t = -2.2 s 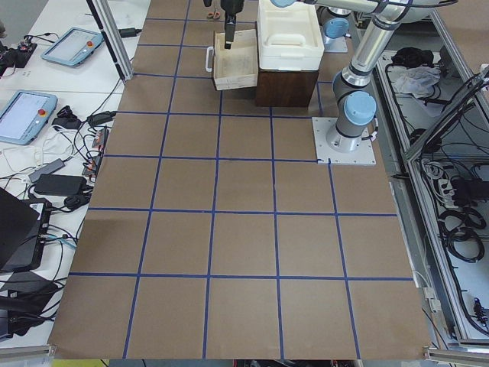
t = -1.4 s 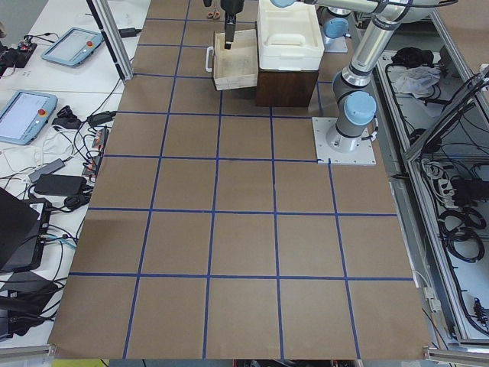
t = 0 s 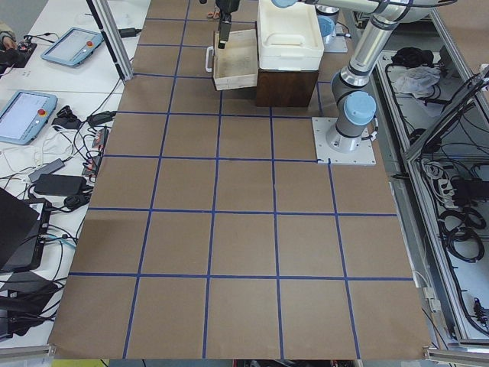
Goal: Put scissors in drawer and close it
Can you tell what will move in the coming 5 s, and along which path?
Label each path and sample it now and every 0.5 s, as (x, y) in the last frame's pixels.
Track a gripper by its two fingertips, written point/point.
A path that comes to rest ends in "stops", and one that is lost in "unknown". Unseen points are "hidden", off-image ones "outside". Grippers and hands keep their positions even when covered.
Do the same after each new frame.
robot's left gripper: (221, 49)/(220, 33) (221, 54)/(220, 38) (218, 60)/(217, 44) (218, 64)/(218, 47) stops
robot's right gripper: outside outside outside outside outside (219, 2)/(205, 1) (219, 7)/(205, 7) (220, 10)/(206, 9) (216, 11)/(210, 11) (215, 10)/(210, 10) outside

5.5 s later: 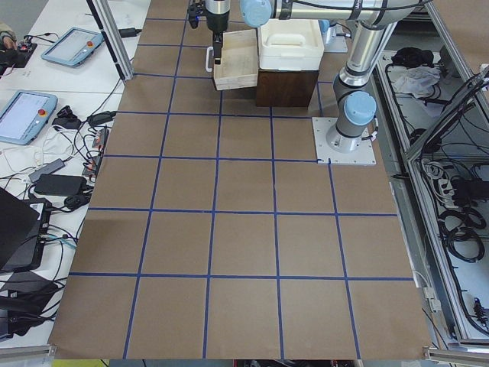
orange-handled scissors: hidden hidden hidden hidden (225, 38) (227, 46) (228, 56) (229, 63) stops
robot's left gripper: (218, 65)/(218, 49) (218, 65)/(218, 49) (218, 65)/(218, 49) (218, 65)/(218, 49) (218, 65)/(218, 49) (218, 65)/(218, 49) (218, 65)/(218, 50) (218, 65)/(218, 50) (216, 65)/(216, 50) (207, 56)/(208, 41) (203, 51)/(203, 36)
robot's right gripper: outside outside outside (218, 15)/(212, 14) (227, 33)/(221, 32) (233, 48)/(227, 48) (234, 54)/(228, 54) (236, 51)/(221, 50) (231, 35)/(214, 27) (221, 22)/(216, 11) outside

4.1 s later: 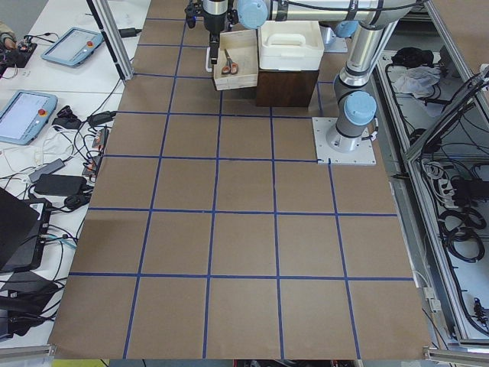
robot's left gripper: (214, 65)/(215, 49) (207, 55)/(207, 40) (202, 49)/(202, 35) (190, 47)/(193, 34) (185, 53)/(186, 40) (189, 63)/(189, 51) (195, 71)/(195, 59) (201, 76)/(201, 64) (206, 80)/(207, 69) (210, 77)/(211, 66) (215, 74)/(216, 63)
robot's right gripper: (228, 32)/(214, 23) (221, 17)/(217, 5) outside outside outside stops

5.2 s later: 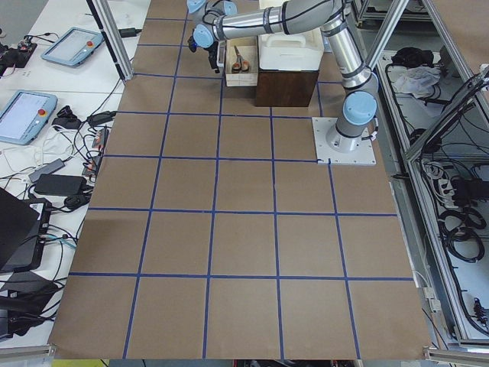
wooden drawer with white handle: (246, 57) (255, 57) (264, 56) (273, 56) stops
robot's left gripper: (218, 73)/(218, 62) (228, 72)/(228, 61) (238, 70)/(238, 60) (245, 68)/(245, 58) (248, 66)/(247, 56) (247, 66)/(245, 56) (233, 63)/(232, 51) (228, 47)/(227, 34) (234, 32)/(237, 19) (227, 38)/(229, 23) (227, 44)/(227, 28)

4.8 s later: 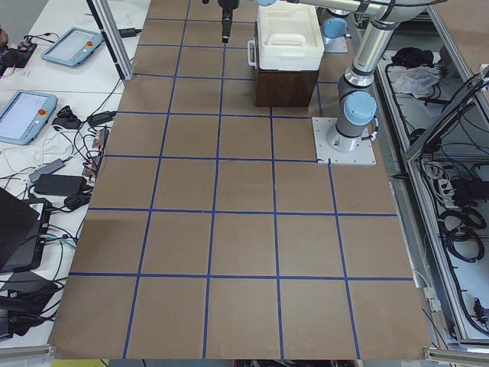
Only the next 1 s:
robot's left gripper: (225, 43)/(226, 28) (230, 45)/(232, 30) (215, 46)/(219, 32)

